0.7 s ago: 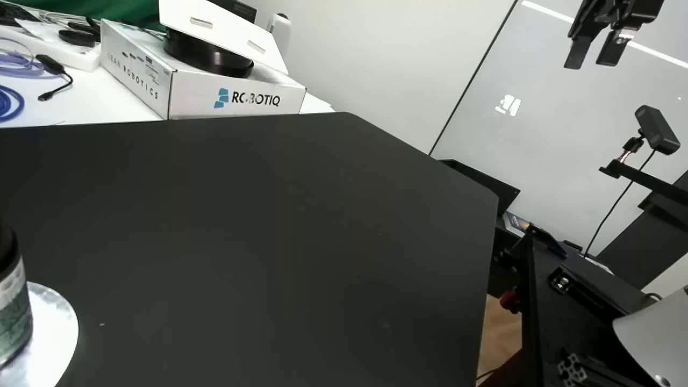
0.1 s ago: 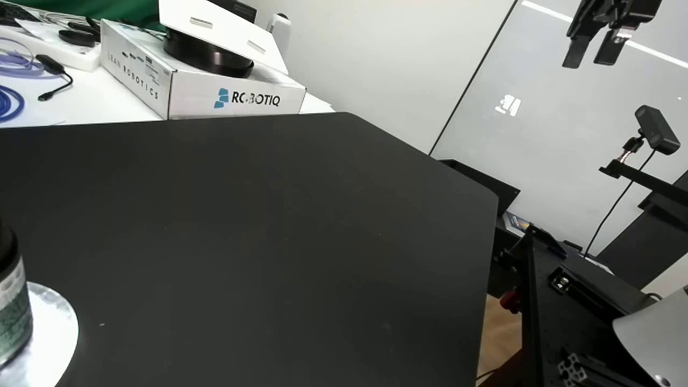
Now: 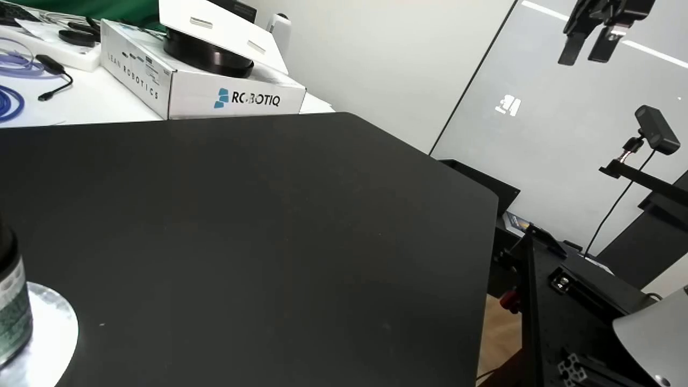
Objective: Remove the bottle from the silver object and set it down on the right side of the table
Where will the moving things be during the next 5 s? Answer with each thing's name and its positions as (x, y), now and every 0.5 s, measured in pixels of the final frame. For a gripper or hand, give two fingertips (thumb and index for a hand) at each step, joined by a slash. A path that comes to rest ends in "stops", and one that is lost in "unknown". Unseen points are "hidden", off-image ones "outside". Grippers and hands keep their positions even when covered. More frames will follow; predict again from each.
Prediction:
black two-finger gripper: (565, 62)/(599, 59) outside outside outside outside outside outside (111, 17)/(124, 4) (60, 79)/(78, 44) (9, 145)/(21, 89) outside

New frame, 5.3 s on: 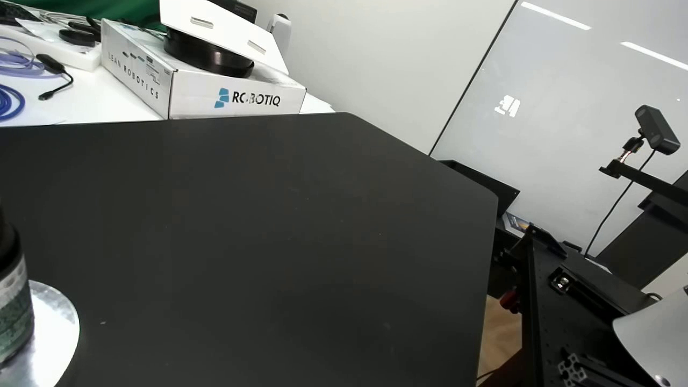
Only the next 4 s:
dark bottle with green label: (9, 292) (9, 292) (15, 271) (27, 233) (100, 161) (242, 158) (309, 194) (334, 215) (360, 235)
black two-finger gripper: outside outside outside outside (75, 129)/(93, 92) (246, 136)/(238, 109) (329, 179)/(308, 155) (359, 200)/(334, 175) (390, 221)/(361, 196)
human hand: outside outside outside outside (684, 258)/(675, 273) (680, 244)/(674, 253) (671, 247)/(679, 264) (666, 250)/(673, 267) (661, 253)/(668, 270)

